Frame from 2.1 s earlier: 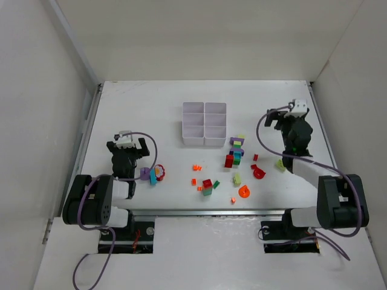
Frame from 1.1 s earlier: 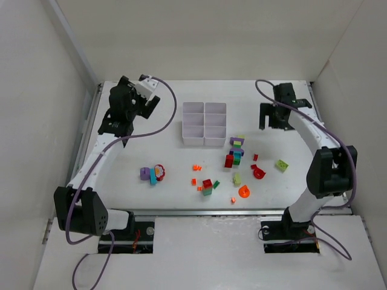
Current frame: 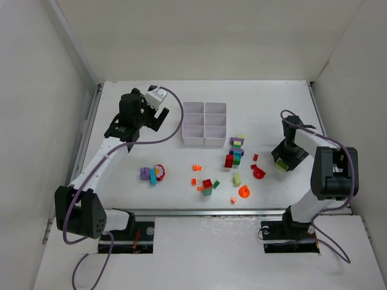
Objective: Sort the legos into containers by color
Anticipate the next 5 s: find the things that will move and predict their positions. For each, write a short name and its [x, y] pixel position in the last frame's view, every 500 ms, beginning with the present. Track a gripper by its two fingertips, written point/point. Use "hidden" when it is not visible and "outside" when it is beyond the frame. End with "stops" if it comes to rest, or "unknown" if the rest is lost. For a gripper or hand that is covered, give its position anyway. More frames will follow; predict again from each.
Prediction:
lime green square brick: [282, 165] hidden hidden [216, 129] [214, 134] [212, 137] stops
lime green stepped brick: [237, 179] [237, 179] [237, 179] [237, 179] [237, 179] [237, 179] [237, 179] [237, 179] [235, 174] [230, 158] [217, 127]
robot's left gripper: [140, 103]/[160, 117] [140, 103]/[160, 116] [140, 103]/[160, 115] [138, 100]/[159, 112] [138, 98]/[159, 111] [138, 99]/[159, 111] [150, 104]/[168, 120] [154, 108]/[172, 124] [153, 107]/[170, 124] [147, 108]/[166, 122] [142, 106]/[163, 118]
robot's right gripper: [277, 161]/[288, 170] [277, 154]/[286, 159] [214, 116]/[225, 117] [211, 127]/[222, 127] [209, 131]/[222, 130] [210, 129]/[227, 128] [232, 166]/[243, 165] [234, 180]/[243, 179] [234, 180]/[239, 179] [223, 153]/[228, 152] [217, 127]/[221, 130]

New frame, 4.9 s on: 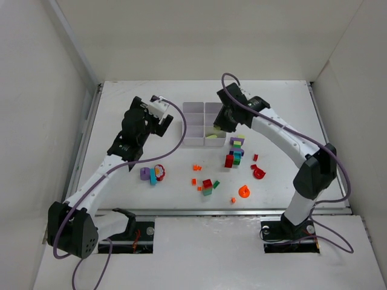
lime green stepped brick: [218, 126] [212, 133] [212, 131] [216, 135] [219, 137] stops
purple curved brick: [237, 141] [237, 141] [237, 141] [237, 141] [237, 141] [236, 142] [236, 143] [237, 144] [239, 146] [239, 133] [230, 114]
lime green square brick: [237, 144] [237, 144] [237, 144] [237, 144] [237, 144] [236, 145] [236, 145] [236, 147] [239, 149] [238, 137] [229, 119]
dark green square brick: [237, 147] [237, 147] [237, 147] [237, 147] [237, 147] [236, 148] [236, 148] [236, 150] [239, 152] [237, 142] [228, 124]
purple curved brick: [236, 151] [236, 151] [236, 151] [236, 151] [236, 151] [236, 153] [236, 153] [236, 155] [238, 157] [236, 147] [227, 130]
teal, green and red brick cluster: [233, 160] [233, 160] [233, 160] [233, 160] [233, 160] [232, 161] [232, 162] [233, 164] [234, 165] [231, 156] [220, 141]
robot's left gripper: [142, 106]/[163, 118] [142, 107]/[164, 119] [142, 109]/[163, 120] [142, 108]/[163, 120] [141, 108]/[162, 120] [143, 110]/[163, 122] [144, 111]/[164, 123] [145, 111]/[165, 123] [145, 111]/[165, 123] [162, 103]/[179, 120] [195, 100]/[206, 118]
robot's right gripper: [216, 125]/[220, 128] [212, 132]/[215, 136] [214, 127]/[217, 132] [212, 123]/[219, 136] [233, 108]/[247, 115] [242, 133]/[254, 136] [234, 137]/[246, 138] [237, 139]/[247, 141] [239, 143]/[245, 144] [249, 124]/[256, 126] [233, 102]/[240, 104]

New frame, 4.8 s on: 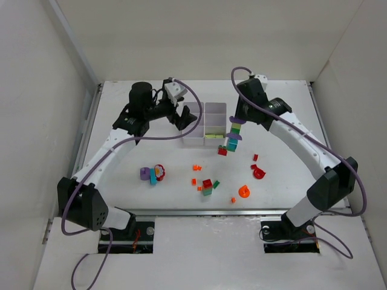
purple curved brick: [238, 120] [217, 102] [203, 101] [198, 100] [195, 103] [193, 110] [186, 113] [184, 114] [188, 119] [194, 127] [196, 132]
lime green square brick: [236, 126] [217, 108] [204, 108] [200, 107] [196, 110] [192, 116] [184, 120] [182, 120] [185, 125] [191, 132] [193, 136]
dark green square brick: [235, 130] [215, 114] [203, 114] hidden hidden hidden hidden hidden hidden hidden hidden
purple curved brick: [234, 136] [214, 118] [201, 119] [197, 118] [194, 119] [189, 125] [181, 127] [180, 127] [182, 131] hidden hidden
teal, green and red brick cluster: [228, 147] [207, 131] [193, 132] [192, 136] [205, 158] [205, 162] stops
small orange piece: [200, 168] [200, 168] [200, 168] [200, 168] [199, 169] [196, 175] stops
robot's left gripper: [185, 99]/[197, 117] [200, 103]/[209, 120] [197, 101]/[208, 114] [199, 106]/[203, 110] [196, 109]/[200, 113] [191, 116]/[195, 120] [180, 118]/[185, 122] [178, 119]/[183, 122] [180, 121]/[185, 125] [192, 129]/[193, 136] [194, 133]/[195, 140]
robot's right gripper: [240, 112]/[248, 113] [221, 92]/[229, 94] [206, 90]/[213, 91] [202, 89]/[209, 90] [199, 92]/[207, 93] [212, 86]/[219, 88] [218, 117]/[225, 118] [215, 128]/[222, 129] [209, 128]/[224, 127] [206, 122]/[212, 107] [205, 133]/[207, 116]

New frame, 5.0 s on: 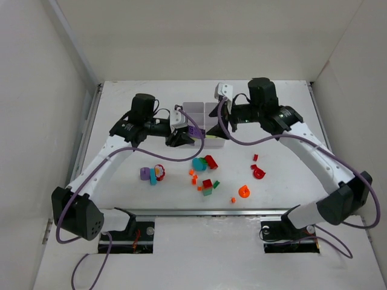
purple curved brick: [197, 132] [197, 127] [195, 126] [199, 116] [203, 104] [191, 121] [191, 128] [193, 133] [195, 137] stops
lime green square brick: [193, 137] [193, 134] [193, 133] [190, 134] [186, 136] [165, 119] hidden hidden [181, 114] [194, 112] [195, 113]
purple curved brick: hidden [190, 140] [190, 139] [187, 141] [183, 144] hidden hidden hidden [181, 124] [195, 123] [196, 123]
robot's left gripper: [194, 133]/[195, 140] [195, 129]/[196, 136] [195, 128]/[196, 135] [194, 129]/[195, 136] [185, 135]/[187, 141] [161, 118]/[167, 122] [158, 117]/[164, 120] [160, 118]/[166, 121] [182, 114]/[187, 120] [197, 111]/[199, 118] [198, 112]/[199, 119]
robot's right gripper: [206, 132]/[208, 116] [200, 134]/[201, 120] [197, 130]/[198, 122] [198, 129]/[199, 122] [203, 109]/[206, 103] [193, 126]/[196, 120] [194, 133]/[196, 126] [193, 134]/[196, 125] [198, 118]/[201, 106] [199, 126]/[200, 114] [198, 127]/[198, 115]

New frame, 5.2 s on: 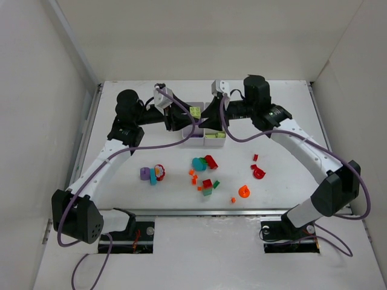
lime green square brick: [195, 112] [193, 109] [181, 106] [171, 105] [171, 106] [175, 110] [187, 119] [192, 125] stops
purple curved brick: [196, 123] [190, 125] [191, 129] [192, 131] [192, 131] [195, 135] stops
robot's left gripper: [197, 111]/[199, 118] [195, 108]/[197, 115] [186, 103]/[190, 108] [170, 105]/[175, 109] [169, 106]/[175, 110] [172, 108]/[178, 112] [189, 119]/[191, 126] [194, 124]/[194, 131] [194, 124]/[194, 131] [193, 123]/[194, 130] [193, 119]/[194, 136]
robot's right gripper: [198, 125]/[198, 117] [192, 125]/[193, 119] [194, 134]/[196, 129] [197, 138]/[200, 133] [196, 136]/[200, 130] [195, 136]/[205, 124] [209, 115]/[215, 100] [198, 129]/[200, 112] [192, 131]/[193, 117] [190, 128]/[190, 120] [190, 127]/[190, 120]

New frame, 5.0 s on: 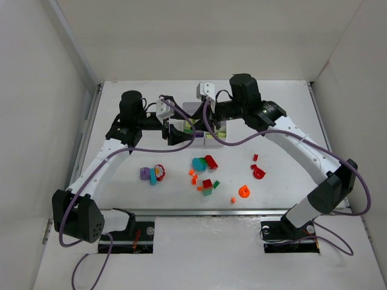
lime green square brick: [189, 123] [192, 121] [192, 121] [192, 121] [197, 121] [209, 121] [216, 127] [214, 129] [211, 134] [210, 135] hidden
dark green square brick: [186, 126] [188, 124] [189, 124] [189, 124] hidden [179, 127] [177, 126] [176, 124] [179, 126] [186, 130] [190, 130]
robot's left gripper: [193, 119]/[194, 136] [192, 119]/[193, 134] [192, 120]/[193, 135] [193, 124]/[194, 131] [192, 126]/[193, 133] [182, 129]/[185, 134] [173, 124]/[177, 128] [173, 124]/[177, 128] [175, 124]/[179, 129] [188, 129]/[189, 136] [192, 130]/[193, 137]
robot's right gripper: [190, 127]/[190, 120] [191, 126]/[191, 118] [192, 126]/[192, 118] [192, 126]/[192, 118] [196, 125]/[197, 118] [206, 112]/[209, 107] [217, 133]/[221, 130] [215, 132]/[219, 129] [210, 131]/[221, 125] [199, 134]/[202, 117] [193, 137]/[194, 124]

